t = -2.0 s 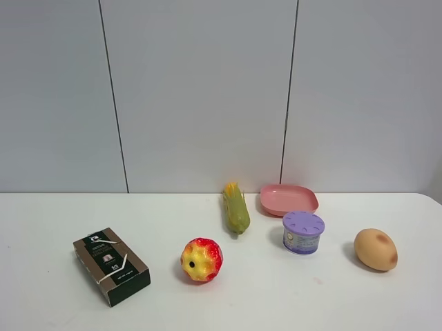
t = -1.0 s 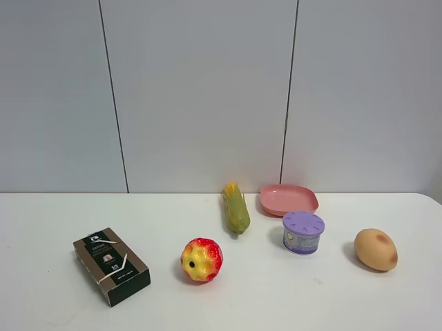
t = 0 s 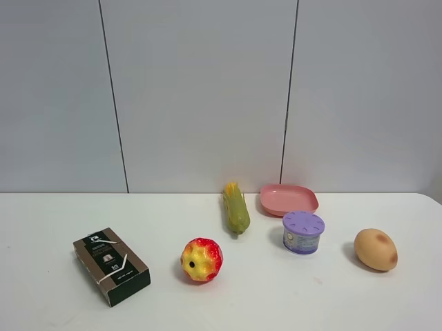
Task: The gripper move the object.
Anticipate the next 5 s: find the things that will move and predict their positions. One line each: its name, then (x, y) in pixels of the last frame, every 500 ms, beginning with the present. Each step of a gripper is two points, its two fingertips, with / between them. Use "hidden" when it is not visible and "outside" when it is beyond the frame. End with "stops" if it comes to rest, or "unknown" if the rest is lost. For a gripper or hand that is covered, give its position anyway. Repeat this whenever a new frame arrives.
corn cob with green husk: (236, 209) (236, 209) (236, 209) (236, 209) (236, 209) (236, 209) (236, 209) (235, 209) (230, 209) (222, 195) (211, 127)
black two-finger gripper: outside outside (61, 90)/(108, 86) (166, 125)/(207, 121) (206, 162)/(245, 158) (213, 181)/(251, 180) (217, 196)/(253, 198) (215, 205)/(249, 210) (216, 210)/(243, 216) (214, 195)/(233, 204) (209, 132)/(223, 141)

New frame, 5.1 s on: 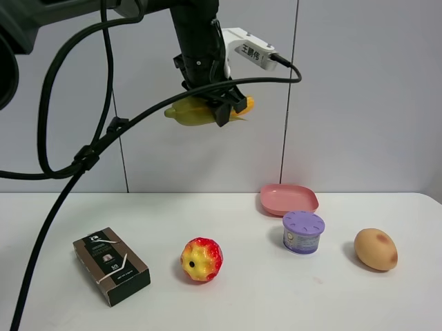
corn cob with green husk: (208, 110) (296, 150) (352, 219) (369, 270) (373, 285) (366, 287) (355, 292) stops
black two-finger gripper: (208, 117)/(221, 126) (295, 160)/(305, 173) (349, 229)/(359, 246) (364, 278)/(378, 302) (367, 291)/(387, 324) (363, 291)/(385, 328) (358, 293)/(378, 329) (350, 267)/(363, 296) (330, 157)/(340, 180) outside outside

